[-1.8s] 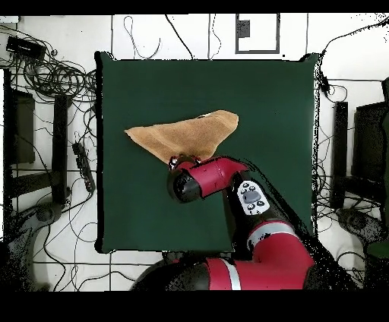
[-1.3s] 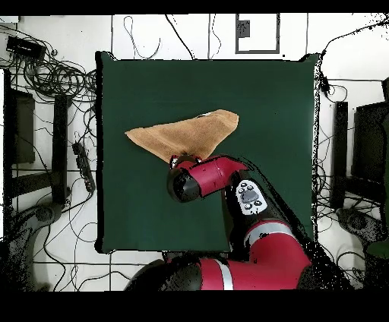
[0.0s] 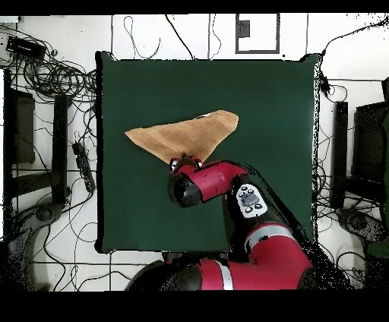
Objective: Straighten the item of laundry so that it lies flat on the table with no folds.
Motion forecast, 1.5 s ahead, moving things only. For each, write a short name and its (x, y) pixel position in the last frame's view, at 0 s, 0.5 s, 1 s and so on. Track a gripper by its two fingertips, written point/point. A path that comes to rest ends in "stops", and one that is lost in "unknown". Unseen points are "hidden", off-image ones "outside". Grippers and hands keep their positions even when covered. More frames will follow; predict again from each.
gripper: (186, 156)/(186, 156) (186, 157)/(186, 157) (187, 161)/(187, 161) (188, 171)/(189, 171)

